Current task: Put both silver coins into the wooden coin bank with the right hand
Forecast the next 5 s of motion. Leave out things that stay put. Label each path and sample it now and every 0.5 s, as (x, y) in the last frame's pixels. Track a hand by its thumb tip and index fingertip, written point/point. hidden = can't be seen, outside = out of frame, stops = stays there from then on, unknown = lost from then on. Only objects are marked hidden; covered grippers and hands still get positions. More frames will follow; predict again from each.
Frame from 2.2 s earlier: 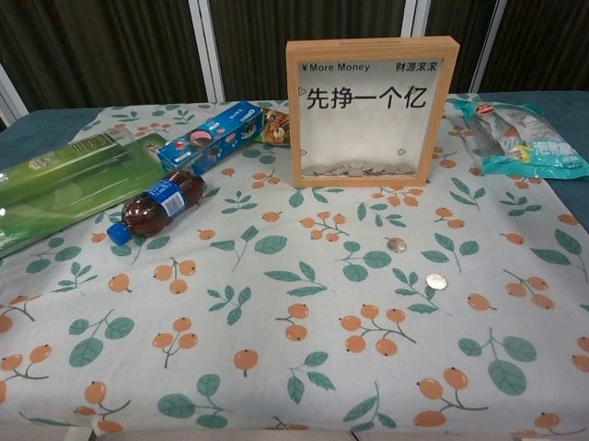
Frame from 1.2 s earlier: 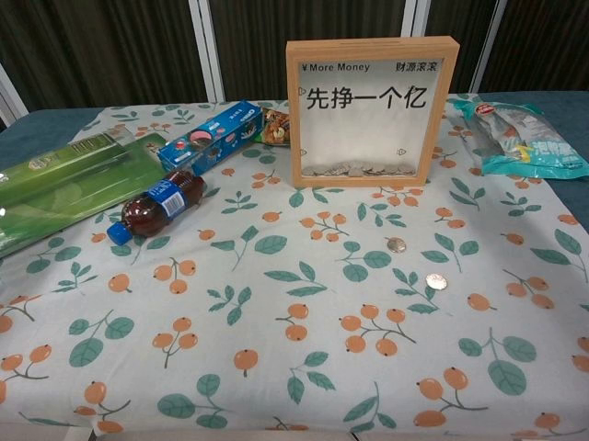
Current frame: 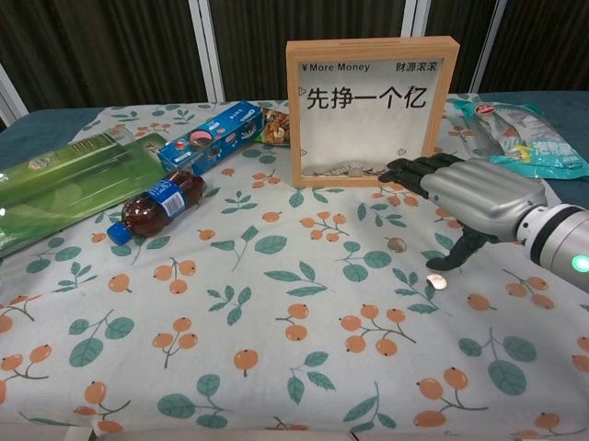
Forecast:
silver coin: (397, 244) (397, 244) (397, 244) (397, 244) (397, 245) (403, 247) (405, 249) (404, 251) (399, 250) (400, 190) (406, 94)
right hand: (429, 265)/(381, 178) (417, 272)/(383, 216) (411, 265)/(387, 226) (411, 260)/(393, 236) (410, 258)/(395, 242) (407, 254)/(401, 244) (404, 254)/(399, 243) (401, 255)/(395, 240) (398, 250)/(395, 240) (402, 190)/(401, 183) (411, 95)/(411, 87)

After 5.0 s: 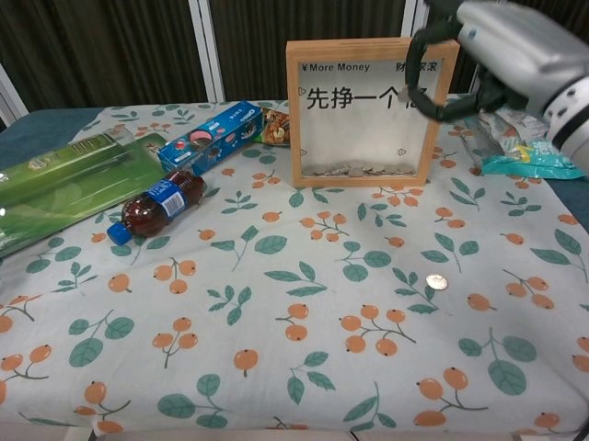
silver coin: (406, 94) (397, 2) (379, 23) (377, 36) hidden (354, 163) stops
right hand: (411, 95)/(411, 87) (403, 4)/(400, 0) (382, 24)/(383, 17) (381, 39)/(383, 30) (419, 53)/(419, 14) (491, 146)/(471, 72) (524, 276)/(482, 192) (476, 295)/(446, 238) (456, 299)/(435, 271) (453, 296)/(432, 277) (451, 292)/(431, 278)

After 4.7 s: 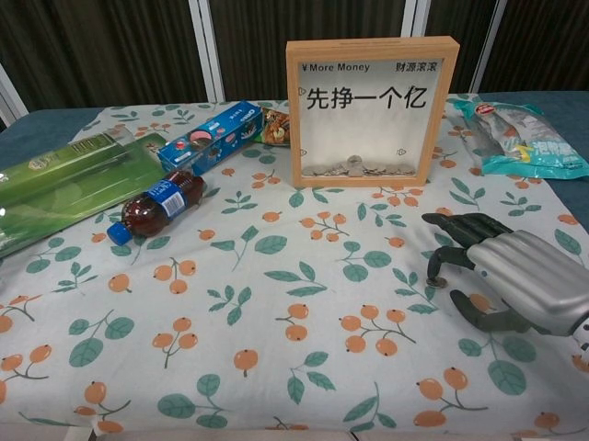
silver coin: (436, 281) (436, 280) (441, 281) (450, 286) (450, 285) (452, 281) (465, 196) (477, 112) hidden (381, 12) (370, 26)
right hand: (453, 294)/(432, 278) (450, 291)/(431, 278) (449, 289)/(436, 279) (449, 289)/(444, 281) (450, 288)/(444, 277) (452, 284)/(450, 275) (466, 200)/(468, 192) (471, 70)/(474, 65) (430, 4)/(430, 0) (385, 13)/(384, 6) (374, 26)/(373, 19)

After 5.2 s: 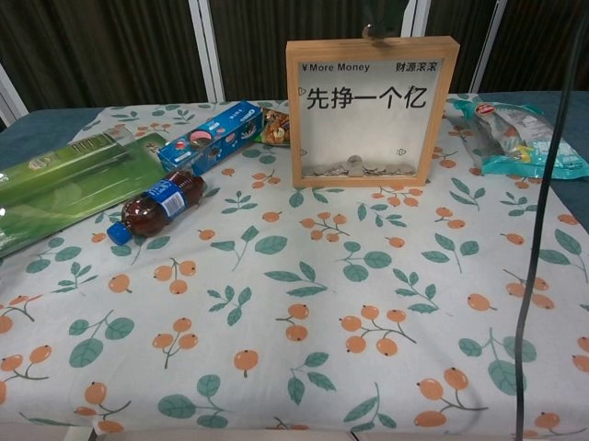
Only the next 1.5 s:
silver coin: (370, 33) (366, 38) (358, 165) (358, 165)
right hand: (374, 32)/(373, 25) (369, 38)/(367, 29) (388, 22)/(385, 4) outside

